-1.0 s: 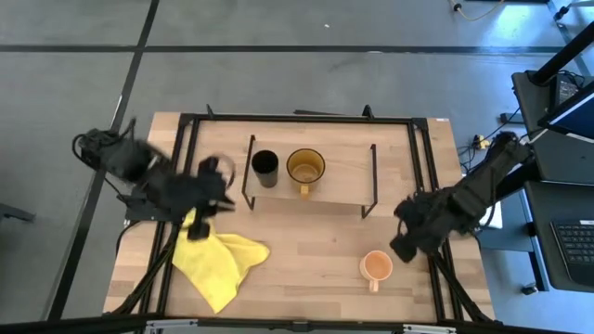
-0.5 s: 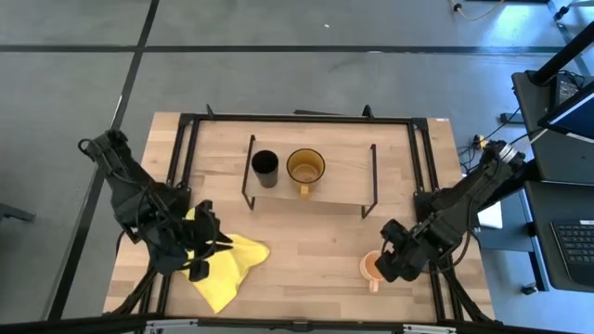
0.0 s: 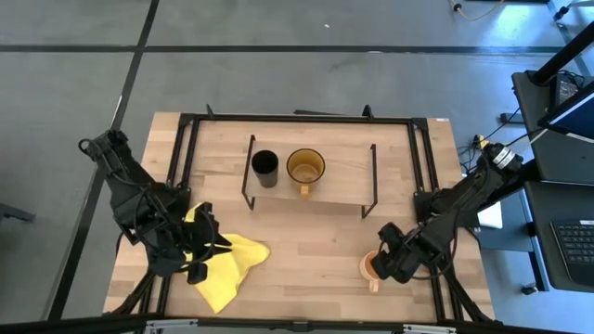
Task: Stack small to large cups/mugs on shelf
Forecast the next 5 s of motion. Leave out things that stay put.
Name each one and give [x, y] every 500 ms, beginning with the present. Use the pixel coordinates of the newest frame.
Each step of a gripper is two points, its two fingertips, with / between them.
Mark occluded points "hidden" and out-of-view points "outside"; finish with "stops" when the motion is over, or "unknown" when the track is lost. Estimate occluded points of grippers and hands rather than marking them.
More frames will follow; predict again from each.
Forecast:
peach mug: [376, 268] [378, 270] [376, 251] [367, 224] [356, 195] [348, 178] stops
robot's left gripper: [232, 246]/[232, 250] [231, 242]/[231, 246] [231, 241]/[232, 246] [232, 240]/[233, 244] [234, 240]/[234, 244] [234, 239]/[234, 243] [234, 239]/[234, 243] [234, 237]/[234, 241] [238, 233]/[238, 237] [235, 221]/[234, 226] [194, 214]/[191, 219]
robot's right gripper: [382, 261]/[391, 254] [387, 259]/[389, 257] [388, 242]/[388, 242] [367, 186]/[367, 185] [359, 165]/[360, 165] [352, 166]/[353, 165] [355, 169]/[356, 168] [354, 158]/[359, 152] [410, 142]/[406, 137] [414, 197]/[404, 187] [431, 208]/[420, 199]

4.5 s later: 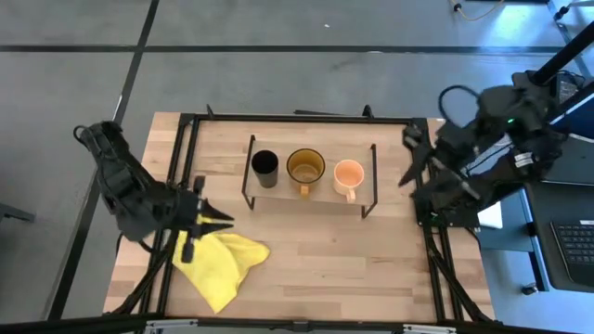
robot's left gripper: [235, 221]/[234, 226] [194, 214]/[191, 219] [182, 209]/[179, 213] [200, 213]/[197, 216] [217, 219]/[215, 222] [222, 220]/[221, 223] stops
robot's right gripper: [414, 197]/[404, 187] [431, 208]/[420, 199] [428, 215]/[418, 206] [423, 219]/[414, 210] [419, 221]/[410, 213] [416, 239]/[407, 233] [396, 239]/[388, 233] stops

